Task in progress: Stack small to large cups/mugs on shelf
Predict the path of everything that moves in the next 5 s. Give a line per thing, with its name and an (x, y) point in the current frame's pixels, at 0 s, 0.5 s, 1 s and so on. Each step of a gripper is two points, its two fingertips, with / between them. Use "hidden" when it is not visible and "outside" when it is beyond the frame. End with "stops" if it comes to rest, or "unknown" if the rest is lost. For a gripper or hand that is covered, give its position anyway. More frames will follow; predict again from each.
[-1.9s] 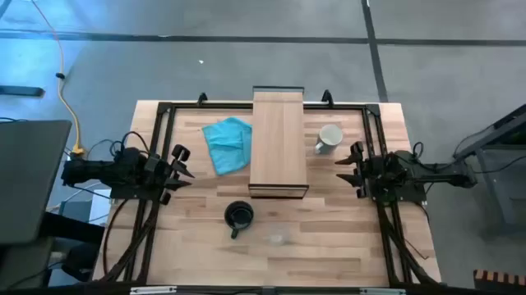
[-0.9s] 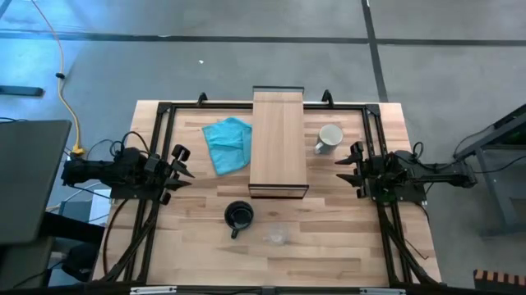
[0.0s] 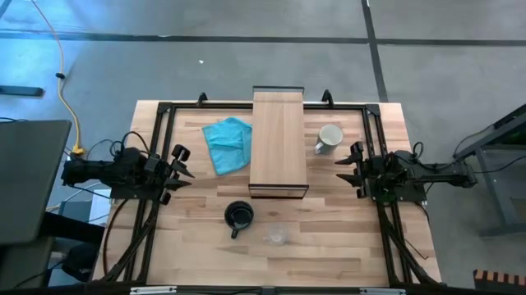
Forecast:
robot's left gripper: (194, 179)/(192, 184) (194, 179)/(192, 184) (194, 179)/(192, 184) (194, 179)/(192, 184) (193, 179)/(191, 183) (188, 176)/(184, 180) (161, 166)/(156, 170) (176, 160)/(171, 163) (191, 166)/(187, 169) (197, 177)/(193, 179) (207, 181)/(202, 184)
robot's right gripper: (336, 174)/(334, 163) (336, 174)/(334, 163) (336, 174)/(334, 163) (339, 172)/(337, 162) (363, 160)/(358, 150) (361, 160)/(354, 152) (360, 159)/(352, 153) (350, 161)/(344, 154) (337, 161)/(334, 153) (323, 164)/(321, 154) (317, 179)/(315, 172)

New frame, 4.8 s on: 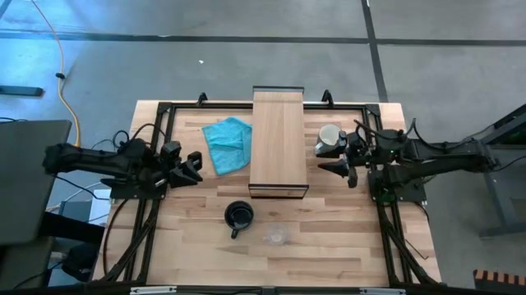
robot's left gripper: (203, 180)/(199, 183) (213, 186)/(209, 189) (214, 187)/(211, 190) (215, 190)/(212, 193) (208, 193)/(206, 195) (200, 189)/(197, 192) stops
robot's right gripper: (317, 166)/(316, 157) (315, 196)/(314, 190) (304, 217)/(306, 213) (294, 229)/(298, 225) (289, 232)/(296, 227) (286, 235)/(294, 232) (284, 236)/(292, 232) (282, 229)/(290, 224) stops

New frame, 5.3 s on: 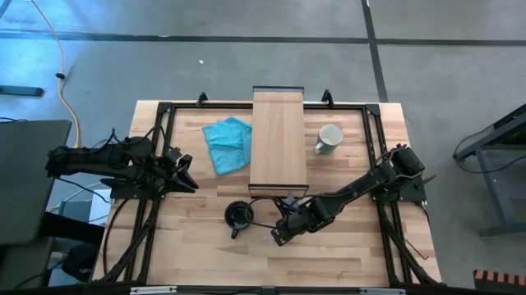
small clear plastic cup: (277, 235) (277, 235) (277, 235) (277, 236) (275, 238) (275, 238) (276, 242) (276, 241) (276, 225) (276, 197) (275, 176)
robot's right gripper: (283, 232)/(289, 228) (284, 231)/(289, 228) (285, 233)/(289, 230) (283, 233)/(288, 230) (282, 235)/(287, 232) (286, 233)/(287, 233) (288, 239)/(288, 239) (289, 235)/(289, 235) (294, 216)/(294, 216) (292, 188)/(292, 188) (288, 167)/(288, 167)

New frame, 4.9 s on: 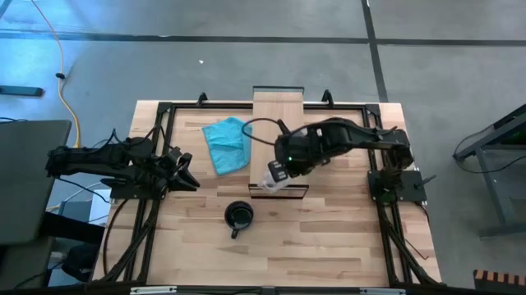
small clear plastic cup: (275, 181) (275, 157) (279, 134) (283, 118) (284, 108) stops
robot's left gripper: (200, 187)/(198, 190) (200, 187)/(198, 190) (201, 185)/(199, 188) (203, 182)/(201, 185) (204, 177)/(203, 180) (205, 174)/(204, 178) stops
robot's right gripper: (289, 171)/(289, 171) (288, 149)/(288, 149) (292, 127)/(292, 127) (300, 108)/(300, 108) (294, 103)/(294, 103) (295, 100)/(295, 100) (292, 103)/(292, 103) (292, 99)/(292, 99) (297, 99)/(297, 99) (294, 101)/(294, 101) (291, 105)/(291, 105)

